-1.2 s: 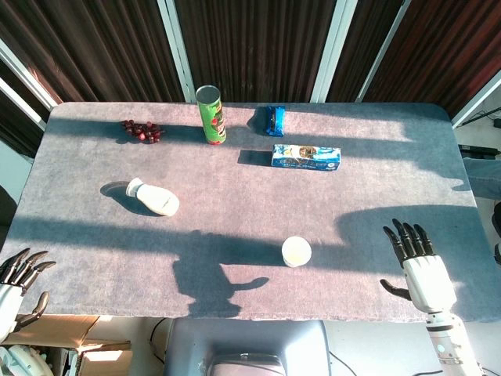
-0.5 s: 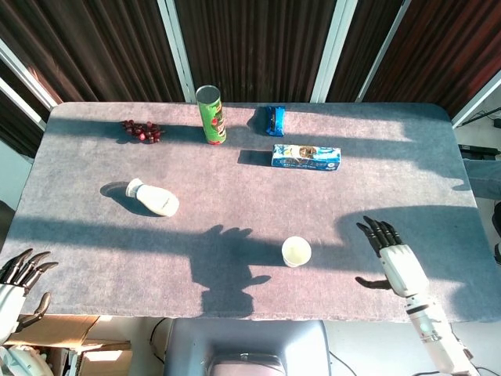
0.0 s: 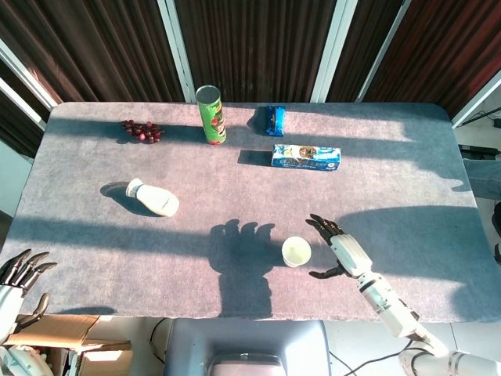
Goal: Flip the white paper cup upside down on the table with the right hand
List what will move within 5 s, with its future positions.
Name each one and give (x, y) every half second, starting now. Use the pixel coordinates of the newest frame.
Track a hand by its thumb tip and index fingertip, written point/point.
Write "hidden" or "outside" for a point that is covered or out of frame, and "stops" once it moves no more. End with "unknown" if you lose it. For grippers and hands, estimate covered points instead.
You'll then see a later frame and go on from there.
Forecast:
white paper cup: (296, 251) (295, 252) (294, 253) (299, 252) (312, 247) (313, 242) (312, 238) (312, 237) (310, 235) stops
right robot hand: (309, 273)/(306, 221) (293, 272)/(287, 229) (287, 269)/(282, 239) (298, 267)/(288, 240) (312, 263)/(298, 236) (317, 260)/(300, 226) (325, 257)/(308, 214) (327, 247)/(315, 208) (317, 248)/(305, 219) (315, 247)/(299, 224) (316, 246)/(295, 227)

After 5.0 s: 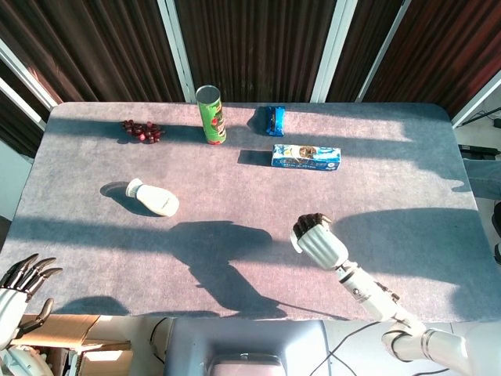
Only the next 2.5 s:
white paper cup: (308, 234) (306, 236) (302, 239) (297, 242) stops
right robot hand: (315, 246)/(295, 227) (320, 247)/(292, 227) (321, 245)/(285, 221) (321, 244)/(278, 215) (324, 257)/(298, 217) (377, 270)/(373, 219)

